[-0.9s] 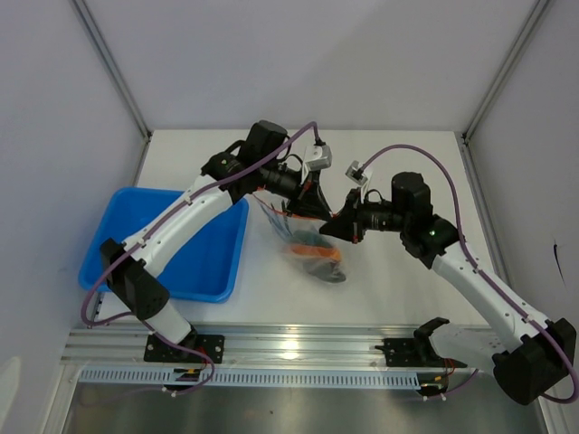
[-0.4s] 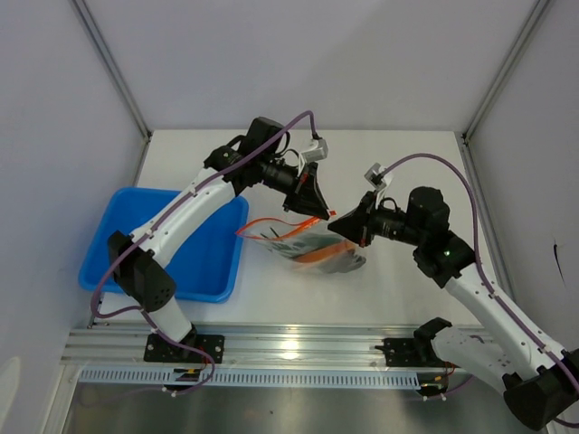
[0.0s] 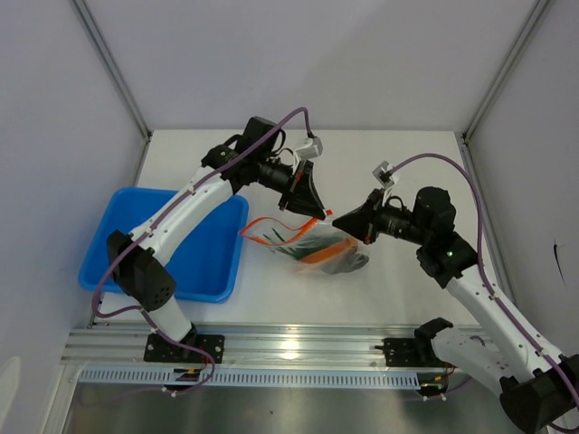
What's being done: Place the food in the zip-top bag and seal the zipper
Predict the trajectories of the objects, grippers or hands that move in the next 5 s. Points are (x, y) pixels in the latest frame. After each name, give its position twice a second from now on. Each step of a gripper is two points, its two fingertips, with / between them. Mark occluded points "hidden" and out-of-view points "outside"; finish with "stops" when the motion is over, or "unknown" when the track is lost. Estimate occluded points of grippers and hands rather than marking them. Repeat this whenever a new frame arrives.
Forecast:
clear zip-top bag with orange zipper and food inside: (310, 244) (303, 246) (306, 247) (317, 247) (316, 245) (319, 242) (312, 253) (304, 263) (303, 266) (313, 253) (330, 234)
robot's left gripper: (325, 216)/(325, 216) (325, 217)/(325, 217) (324, 216)/(324, 216) (315, 224)/(315, 224) (297, 231)/(297, 231) (283, 241)/(283, 241) (281, 248)/(281, 248) (281, 250)/(281, 250) (282, 246)/(282, 246) (275, 235)/(276, 237) (260, 218)/(276, 246)
robot's right gripper: (333, 221)/(333, 221) (312, 235)/(313, 231) (312, 231)/(312, 231) (332, 220)/(332, 220) (340, 214)/(340, 214) (345, 216)/(345, 216) (313, 236)/(318, 220) (292, 254)/(295, 241) (299, 245)/(299, 245) (324, 232)/(324, 232) (337, 217)/(337, 217)

